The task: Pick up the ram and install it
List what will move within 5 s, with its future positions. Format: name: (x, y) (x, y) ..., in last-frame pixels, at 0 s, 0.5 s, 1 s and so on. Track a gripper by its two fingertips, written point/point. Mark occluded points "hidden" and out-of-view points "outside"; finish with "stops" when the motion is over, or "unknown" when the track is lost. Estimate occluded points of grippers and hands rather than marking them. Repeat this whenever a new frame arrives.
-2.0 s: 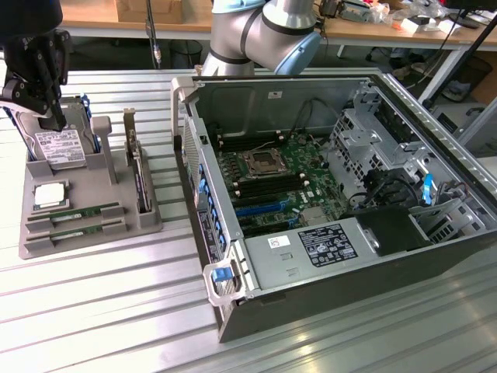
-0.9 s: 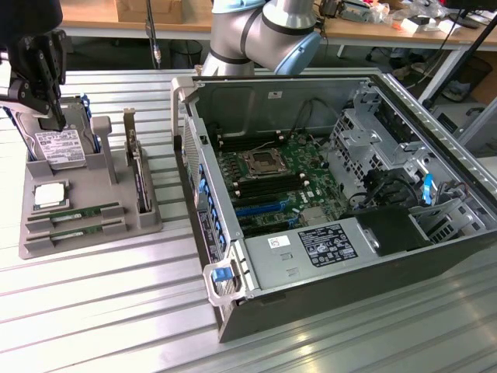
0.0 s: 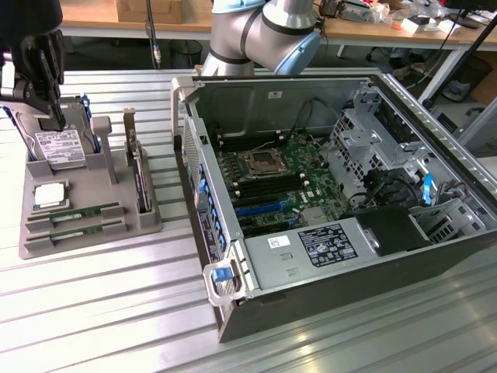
gripper: (55, 124)/(55, 125) (55, 125)/(55, 125) (55, 125)/(55, 125) (55, 125)/(55, 125) (54, 125)/(54, 125) (55, 122)/(54, 128) (56, 118)/(53, 133) (57, 122)/(55, 137) (59, 126)/(56, 141) (60, 129)/(57, 143) (61, 132)/(58, 147)

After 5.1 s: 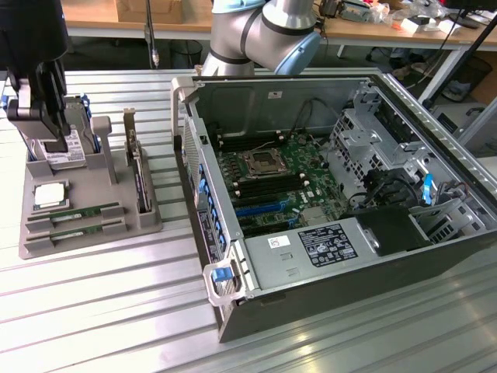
gripper: (61, 132)/(59, 147) (62, 135)/(59, 150) (62, 137)/(60, 152) (63, 139)/(61, 154) (64, 141)/(62, 156) (64, 143)/(62, 158) (65, 145)/(63, 160) (66, 146)/(63, 161) (66, 148)/(64, 162) (67, 150)/(65, 165) (68, 153)/(66, 167)

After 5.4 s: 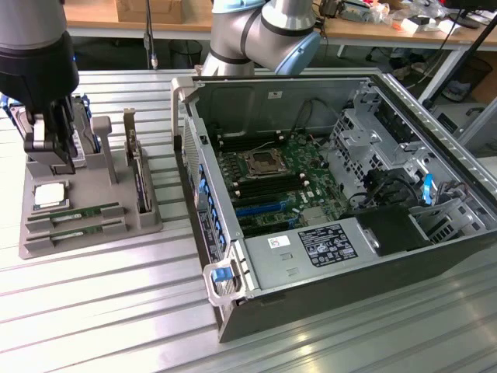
gripper: (68, 155)/(66, 169) (69, 157)/(67, 171) (70, 159)/(68, 173) (70, 161)/(68, 175) (71, 162)/(69, 177) (71, 164)/(70, 179) (72, 166)/(70, 180) (73, 167)/(71, 182) (73, 169)/(71, 183) stops

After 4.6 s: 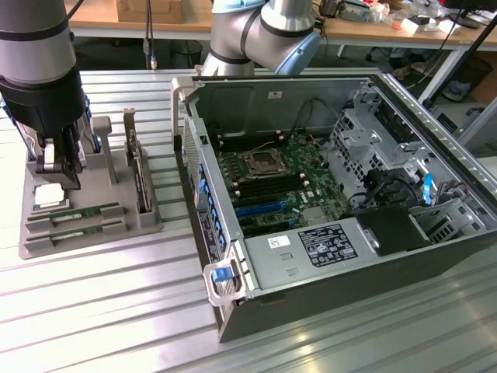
gripper: (74, 171)/(72, 185) (74, 172)/(73, 186) (75, 174)/(73, 188) (75, 175)/(74, 189) (76, 176)/(74, 191) (76, 178)/(75, 192) (77, 179)/(75, 193) (77, 181)/(76, 195) (78, 182)/(76, 196) stops

